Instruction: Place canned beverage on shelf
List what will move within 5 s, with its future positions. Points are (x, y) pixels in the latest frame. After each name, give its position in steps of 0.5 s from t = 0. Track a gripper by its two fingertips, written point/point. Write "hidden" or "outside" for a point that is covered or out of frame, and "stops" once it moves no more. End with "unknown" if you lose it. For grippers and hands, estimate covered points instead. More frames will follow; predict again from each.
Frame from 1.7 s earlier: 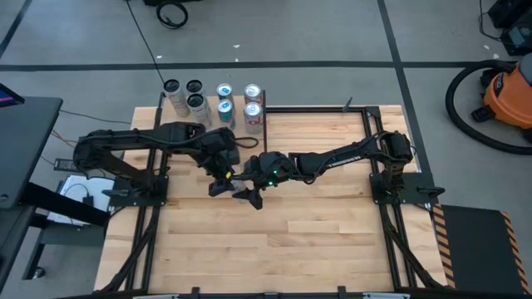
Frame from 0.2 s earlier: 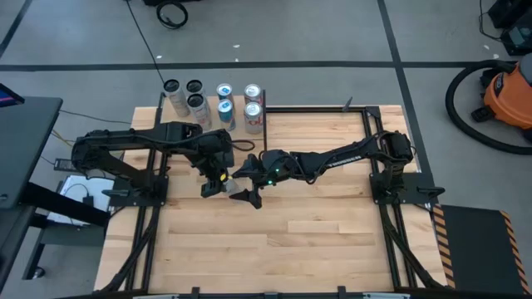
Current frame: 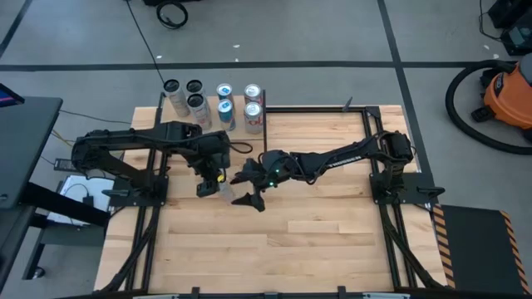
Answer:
tall white can with black lid: (224, 184) (206, 171) (194, 149) (188, 125) (182, 118) (179, 115) stops
robot's left gripper: (220, 175)/(221, 190) (202, 167)/(204, 181) (190, 141)/(193, 156) (182, 120)/(187, 134) (171, 110)/(178, 123) (173, 111)/(181, 123) (171, 110)/(180, 122) (166, 106)/(176, 120) (163, 95)/(175, 109) (159, 89)/(175, 98) (162, 95)/(179, 97)
robot's right gripper: (231, 202)/(230, 183) (239, 215)/(232, 197) stops

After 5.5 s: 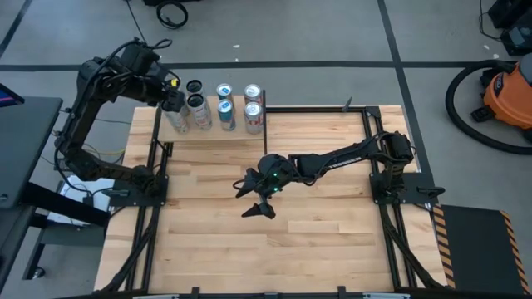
robot's left gripper: (169, 99)/(184, 104) (163, 96)/(179, 99) (160, 105)/(177, 108) (160, 105)/(176, 109) (159, 103)/(175, 109) (162, 103)/(176, 111) (167, 103)/(178, 114) (169, 102)/(176, 116) (166, 100)/(174, 115) (159, 99)/(170, 113) (161, 103)/(174, 114)

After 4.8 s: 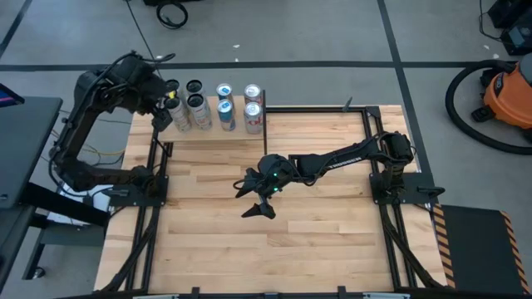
robot's left gripper: (159, 102)/(170, 115) (168, 100)/(182, 109) (165, 103)/(182, 105) (163, 105)/(181, 107) (166, 102)/(182, 106) (163, 103)/(180, 108) (158, 91)/(174, 97) (134, 96)/(150, 103) (96, 107)/(111, 112) (101, 121)/(116, 126) (110, 131)/(122, 139)
robot's right gripper: (242, 217)/(236, 199) (241, 218)/(235, 199) (241, 218)/(235, 199) (242, 220)/(235, 201) (241, 220)/(234, 201) (241, 220)/(234, 201) (246, 217)/(237, 199) (278, 213)/(260, 197) (335, 210)/(306, 191) (352, 201)/(326, 178) (368, 193)/(344, 167)

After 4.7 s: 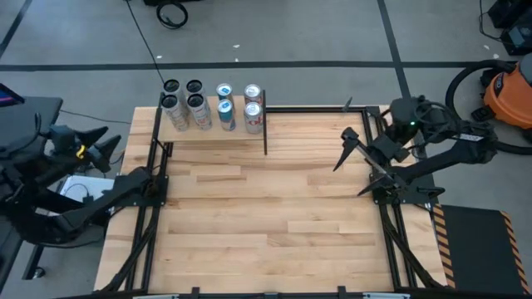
robot's left gripper: (111, 125)/(123, 133) (112, 132)/(124, 140) (141, 128)/(152, 137) (150, 131)/(159, 139) (149, 131)/(159, 140) (149, 130)/(159, 139) (149, 130)/(159, 138) (129, 112)/(143, 119) (143, 105)/(156, 110) (168, 111)/(179, 116) (177, 116)/(188, 124)
robot's right gripper: (358, 197)/(333, 173) (360, 190)/(340, 164) (354, 193)/(339, 168) (350, 195)/(338, 172) (338, 191)/(331, 169) (332, 193)/(326, 172) stops

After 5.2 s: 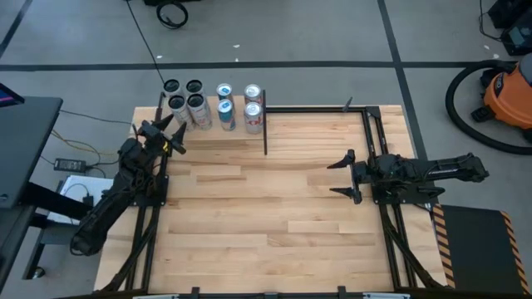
tall white can with black lid: (181, 113) (183, 114) (185, 114) (190, 115) stops
robot's left gripper: (176, 117)/(188, 124) (180, 119)/(192, 128) (178, 116)/(191, 126) (184, 120)/(195, 132) (195, 130)/(203, 145) (195, 131)/(203, 146) (196, 133)/(204, 148) (196, 133)/(204, 148) (197, 134)/(203, 148) (185, 125)/(191, 141) (184, 106)/(195, 120)

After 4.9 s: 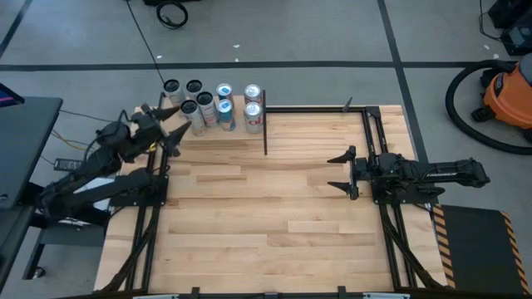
robot's left gripper: (182, 109)/(192, 124) (183, 98)/(196, 111) (183, 95)/(197, 106) (183, 97)/(196, 108) (179, 96)/(192, 107) (183, 98)/(197, 110) (182, 98)/(197, 112) (184, 101)/(200, 115) (183, 101)/(198, 115) (184, 105)/(196, 116) (183, 109)/(193, 119)

